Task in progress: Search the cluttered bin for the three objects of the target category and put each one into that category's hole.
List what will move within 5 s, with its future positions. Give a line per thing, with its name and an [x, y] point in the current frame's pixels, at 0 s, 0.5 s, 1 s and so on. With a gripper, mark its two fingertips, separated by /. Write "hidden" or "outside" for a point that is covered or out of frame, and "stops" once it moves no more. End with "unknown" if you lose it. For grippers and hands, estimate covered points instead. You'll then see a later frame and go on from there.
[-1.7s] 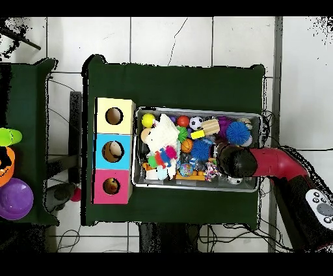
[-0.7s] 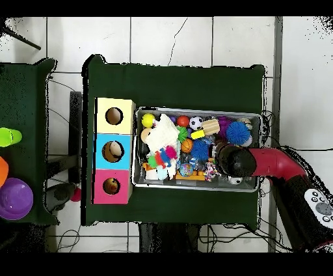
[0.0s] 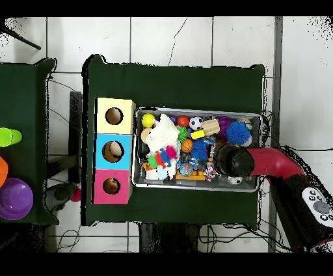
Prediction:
gripper: [211, 147]/[221, 148] [209, 147]/[219, 148] [210, 148]/[219, 148] [222, 150]/[232, 152] [234, 155]/[244, 157] [228, 155]/[238, 157] [216, 152]/[226, 153] [208, 152]/[218, 153] [211, 155]/[221, 155] [216, 157]/[226, 158] [215, 158]/[224, 159]

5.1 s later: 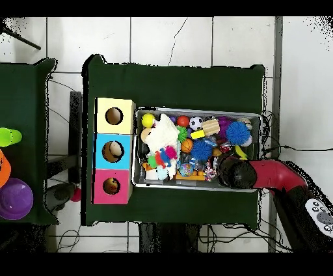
tan toy animal: [215, 155] [215, 155] [215, 155] [216, 154] [216, 153] [216, 153] [213, 153] [209, 153] [207, 150] [204, 147] [195, 145]
green spiky ball: hidden hidden hidden hidden hidden hidden hidden hidden [209, 162] [207, 159] [204, 147]
gripper: [214, 158]/[223, 159] [212, 157]/[221, 157] [210, 156]/[220, 157] [212, 154]/[221, 155] [211, 152]/[220, 154] [215, 153]/[215, 153] [213, 152]/[213, 152] [212, 152]/[212, 152] [210, 149]/[210, 149] [207, 145]/[207, 145] [199, 144]/[199, 144]

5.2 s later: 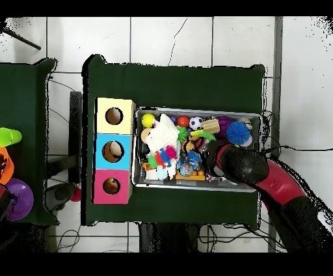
tan toy animal: [190, 144] [182, 142] [171, 140] [160, 139] [146, 143] [132, 149] [130, 151] [129, 155] [126, 157] [121, 158] [116, 161]
green spiky ball: [203, 140] [185, 153] hidden [180, 134] [164, 137] [151, 140] [150, 140] [148, 143] hidden hidden [136, 156]
blue spiky ball: [196, 154] hidden hidden hidden hidden [214, 155] stops
multicoloured caterpillar toy: [162, 156] [162, 156] [161, 157] [159, 157] [156, 159] hidden hidden hidden [162, 149] [160, 151] [157, 153]
cream knitted cloth: [163, 141] [163, 141] [162, 141] [161, 140] stops
gripper: [196, 143]/[196, 143] [186, 141]/[186, 141] [176, 139]/[176, 139] [166, 137]/[166, 137] [151, 142]/[151, 142] [138, 146]/[138, 146] [135, 148]/[135, 148] [136, 151]/[136, 151] [134, 154]/[134, 154] [129, 154]/[129, 154] [124, 157]/[124, 157]

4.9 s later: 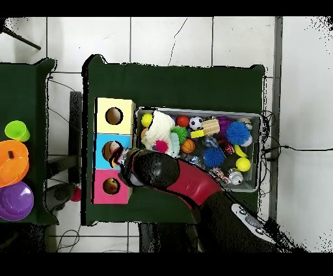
tan toy animal: [116, 159] [117, 166] [120, 171] [120, 171] [120, 171] hidden hidden hidden hidden hidden [119, 173]
green spiky ball: [135, 156] [137, 159] [138, 162] stops
gripper: [124, 156]/[124, 156] [124, 161]/[124, 161] [127, 167]/[127, 167] [127, 167]/[127, 167] [127, 167]/[127, 167] [123, 166]/[132, 171] [128, 170]/[128, 170] [130, 171]/[130, 171] [129, 175]/[130, 176] [129, 175]/[129, 175] [124, 170]/[125, 170]

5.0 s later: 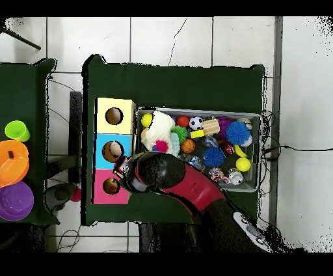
tan toy animal: [119, 173] [114, 173] [111, 181] [110, 184] [110, 184] [109, 185] [108, 185] [107, 184] [106, 183] [105, 185] [105, 187]
gripper: [124, 170]/[125, 170] [118, 168]/[118, 168] [114, 177]/[114, 177] [116, 182]/[116, 182] [117, 181]/[117, 181] [116, 182]/[116, 182] [113, 182]/[113, 182] [111, 181]/[111, 181] [111, 179]/[111, 179] [109, 182]/[109, 182] [109, 183]/[109, 183]

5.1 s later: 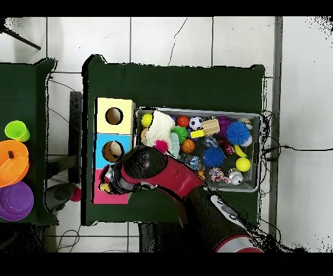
tan toy animal: [105, 187] [105, 187] [106, 187] [106, 189] [100, 199] [95, 205] [95, 205] hidden hidden hidden hidden
gripper: [109, 184]/[109, 184] [109, 184]/[109, 184] [110, 182]/[110, 183] [111, 186]/[111, 186] [104, 197]/[104, 197] [100, 202]/[100, 202] [100, 201]/[100, 201] [102, 200]/[102, 200] [103, 199]/[103, 199] [105, 197]/[105, 197] [106, 198]/[107, 198]

